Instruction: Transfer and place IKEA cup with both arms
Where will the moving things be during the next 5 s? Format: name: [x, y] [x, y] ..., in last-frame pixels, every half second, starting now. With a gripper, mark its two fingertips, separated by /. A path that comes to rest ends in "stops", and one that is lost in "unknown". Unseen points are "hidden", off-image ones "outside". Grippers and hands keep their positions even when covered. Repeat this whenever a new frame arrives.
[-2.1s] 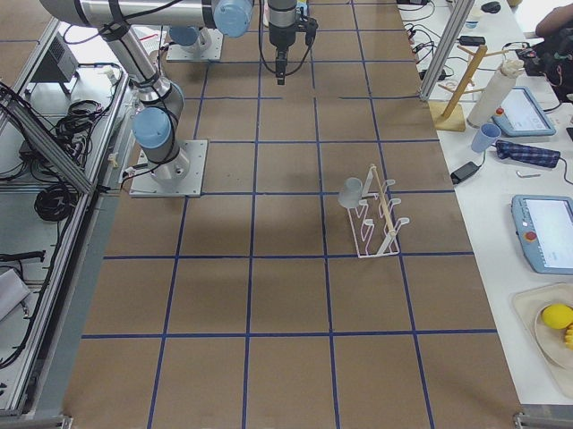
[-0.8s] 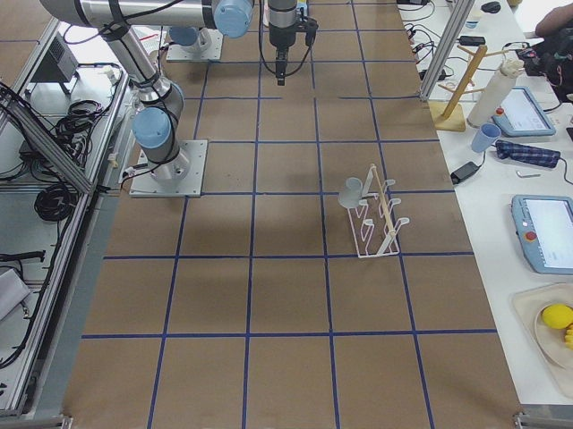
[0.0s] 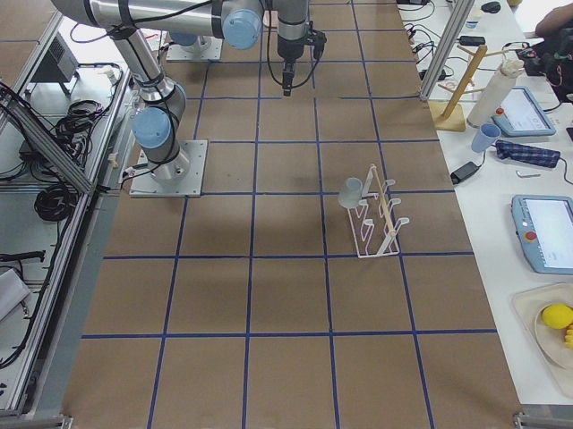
robot's right gripper: [289, 77]/[286, 95] [308, 108]/[308, 128] [329, 142]/[334, 163] [346, 160]/[353, 181] [349, 168]/[355, 190] [352, 173]/[359, 195] [350, 176]/[357, 198] [347, 178]/[353, 199] [346, 179]/[353, 200] stops

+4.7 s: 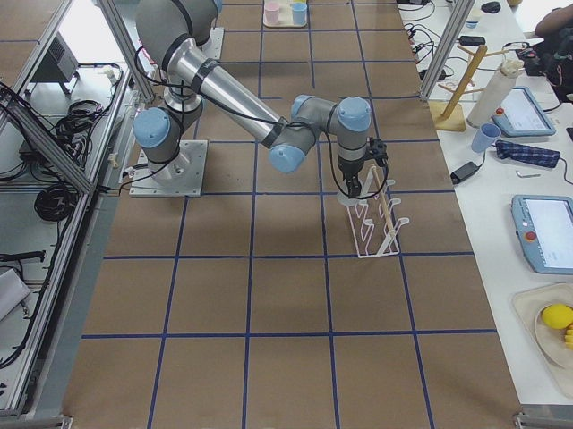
pale grey cup: [349, 191] [349, 186] [347, 175] [341, 154] [327, 100] [312, 45] hidden hidden hidden hidden hidden
robot's right gripper: [347, 182]/[352, 198] [347, 179]/[352, 195] [346, 169]/[351, 184] [338, 146]/[343, 161] [328, 93]/[329, 109] [314, 38]/[311, 56] outside/[303, 12] outside outside stops

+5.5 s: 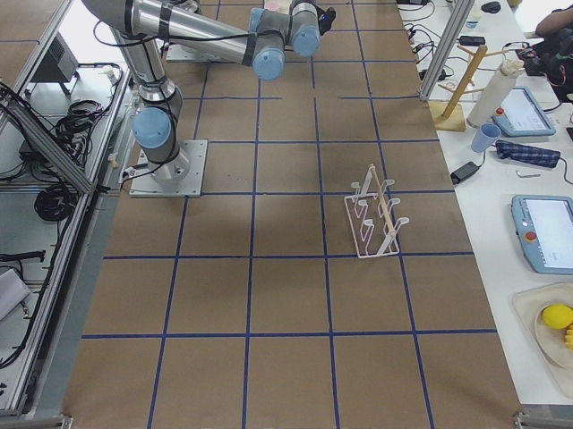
robot's right gripper: outside outside outside outside outside/[318, 21] [324, 37]/[307, 59] [309, 53]/[294, 75] [295, 65]/[286, 84] [286, 66]/[279, 83] stops

